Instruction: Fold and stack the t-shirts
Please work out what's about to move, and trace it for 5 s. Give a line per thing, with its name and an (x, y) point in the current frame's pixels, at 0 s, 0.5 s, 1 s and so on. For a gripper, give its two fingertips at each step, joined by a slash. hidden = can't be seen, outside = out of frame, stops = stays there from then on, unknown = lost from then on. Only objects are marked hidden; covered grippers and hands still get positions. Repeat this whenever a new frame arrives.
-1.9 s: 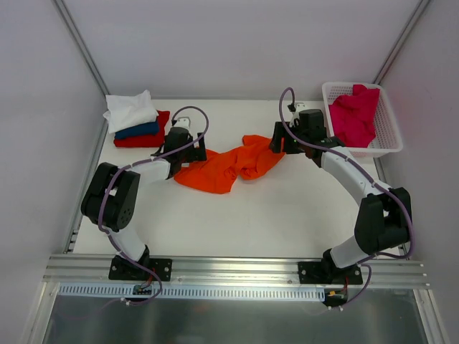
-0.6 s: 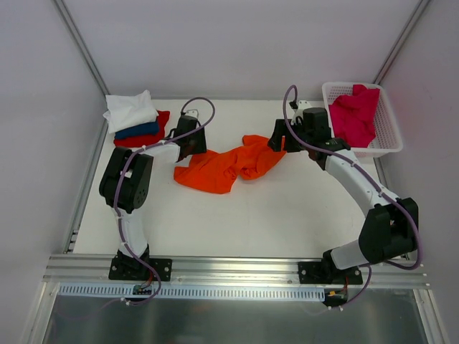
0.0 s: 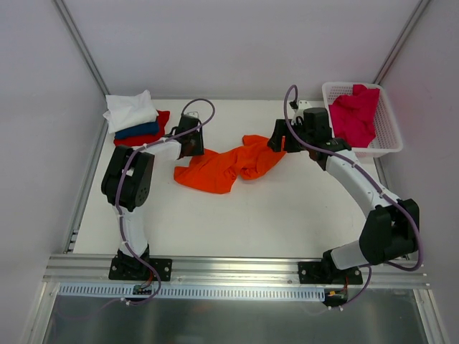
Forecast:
orange t-shirt: (228, 164) (228, 164) (224, 159) (218, 149) (216, 146) (215, 145) (173, 131) (137, 143) (176, 142) (215, 141) (242, 160)
robot's left gripper: (196, 152)/(202, 152) (198, 152)/(199, 152) (192, 136)/(193, 136) (185, 117)/(185, 117) (184, 111)/(185, 111) (183, 109)/(184, 109) (156, 52)/(157, 52) (123, 36)/(124, 36) (157, 36)/(158, 37) (196, 43)/(196, 43) (269, 72)/(269, 72)
robot's right gripper: (268, 144)/(285, 143) (269, 141)/(286, 139) (269, 148)/(285, 147) (267, 153)/(283, 152) (251, 173)/(265, 172) (239, 150)/(252, 148) (241, 159)/(254, 156) (240, 158)/(253, 156) (239, 156)/(253, 154) (259, 139)/(274, 139) (303, 105)/(319, 107)

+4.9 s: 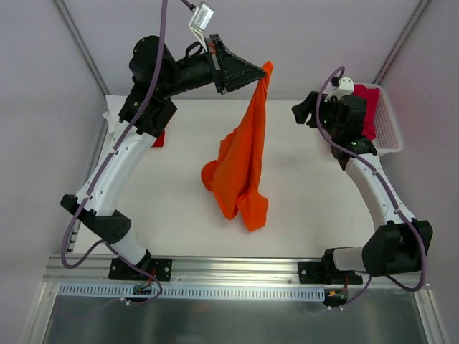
orange t-shirt: (240, 162) (248, 155) (257, 156) (238, 144) (223, 143) (223, 150) (222, 153) (222, 156) stops
robot's left gripper: (265, 70)/(265, 71) (277, 71)/(277, 71) (286, 66)/(286, 66) (242, 39)/(243, 39) (220, 46)/(221, 46) (209, 74)/(209, 74) (188, 93)/(188, 93) (188, 107)/(189, 107) (189, 108)/(189, 108) (189, 110)/(189, 110) (188, 112)/(188, 112)
robot's right gripper: (294, 108)/(310, 109) (303, 109)/(320, 111) (292, 124)/(307, 125) (279, 157)/(294, 158) (279, 157)/(294, 158) (276, 159)/(291, 159) (259, 176)/(273, 174) (244, 190)/(257, 187) (234, 197)/(245, 194) (229, 190)/(237, 187) (232, 188)/(233, 187)

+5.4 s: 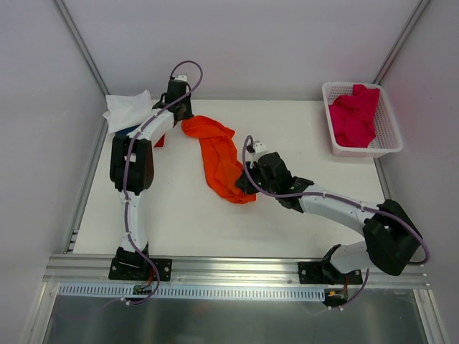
orange t-shirt: (222, 158) (222, 153) (222, 148) (217, 163) (208, 190) (217, 195) (233, 182) (233, 180) (233, 178) stops
robot's left gripper: (187, 114)/(187, 114) (180, 106)/(181, 106) (138, 64)/(139, 64) (68, 94)/(69, 94) (55, 109)/(56, 109) (136, 108)/(136, 108) (153, 107)/(154, 107) (167, 109)/(167, 109) (176, 96)/(176, 96) (187, 95)/(187, 95) (189, 90)/(190, 90)
robot's right gripper: (236, 183)/(236, 183) (257, 157)/(257, 157) (295, 136)/(295, 136) (373, 149)/(373, 149) (382, 150)/(382, 150) (305, 141)/(305, 141) (304, 133)/(304, 133) (305, 129)/(305, 129) (301, 130)/(301, 130) (296, 134)/(296, 134) (296, 126)/(296, 126)

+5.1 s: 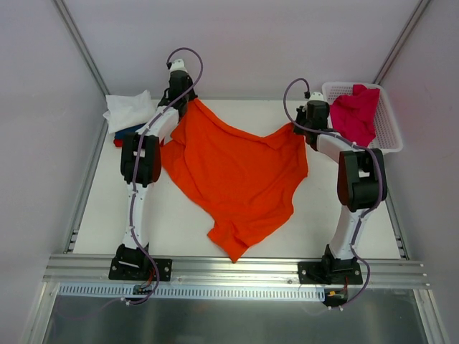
robot's left gripper: (189, 90)/(190, 90) (178, 100)/(199, 95) (170, 107)/(193, 102) (152, 151)/(172, 144) (146, 161)/(163, 151) (155, 163)/(169, 153) (151, 166)/(163, 156) (153, 163)/(162, 155) (158, 160)/(158, 159) (160, 181)/(160, 180) (165, 200)/(165, 199)
robot's right gripper: (295, 125)/(296, 125) (288, 126)/(304, 128) (286, 121)/(304, 122) (291, 131)/(309, 131) (290, 137)/(307, 138) (290, 137)/(308, 138) (290, 136)/(308, 137) (291, 137)/(307, 138) (290, 139)/(307, 139) (284, 146)/(299, 146) (276, 152)/(291, 154)

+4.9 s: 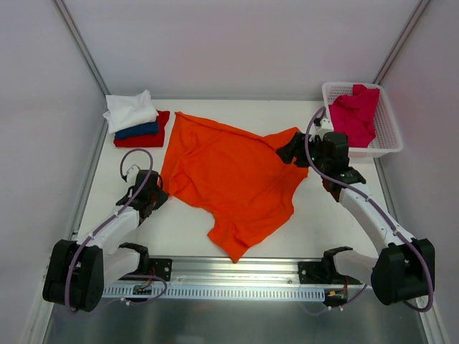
orange t-shirt: (232, 179) (231, 180) (231, 180) (231, 180) (231, 180) (231, 180) (232, 179) (237, 174) (241, 171) (244, 168) (245, 167)
robot's left gripper: (164, 196)/(165, 195) (163, 205)/(164, 205) (162, 207)/(162, 207) (162, 207)/(162, 207) (162, 208)/(162, 207) (162, 206)/(162, 206) (162, 207)/(162, 206) (162, 207)/(163, 206) (163, 207)/(163, 206) (163, 210)/(164, 209) (163, 213)/(164, 212)
robot's right gripper: (277, 151)/(292, 152) (271, 162)/(284, 164) (265, 159)/(278, 163) (266, 146)/(276, 150) (270, 146)/(278, 149) (272, 144)/(275, 145) (276, 134)/(276, 134) (282, 111)/(282, 111) (279, 111)/(279, 111) (279, 103)/(279, 103) (276, 102)/(280, 105)

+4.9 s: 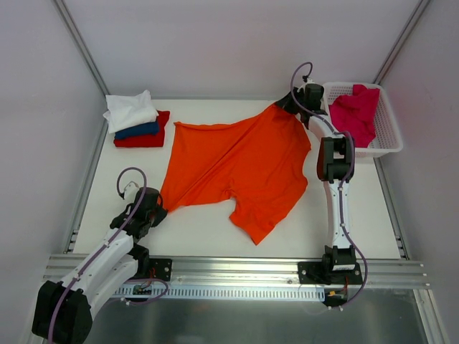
robot's left gripper: (163, 211)/(164, 211) (157, 214)/(169, 202) (157, 211)/(169, 199) (157, 210)/(170, 198) (157, 208)/(170, 196) stops
robot's right gripper: (277, 104)/(278, 104) (276, 107)/(282, 111) (285, 91)/(292, 94) (275, 145)/(284, 147) (272, 175)/(283, 175) (264, 209)/(274, 208) (253, 231)/(264, 227) (245, 231)/(256, 228) (270, 236)/(281, 236) (266, 231)/(278, 229) (256, 239)/(269, 236)

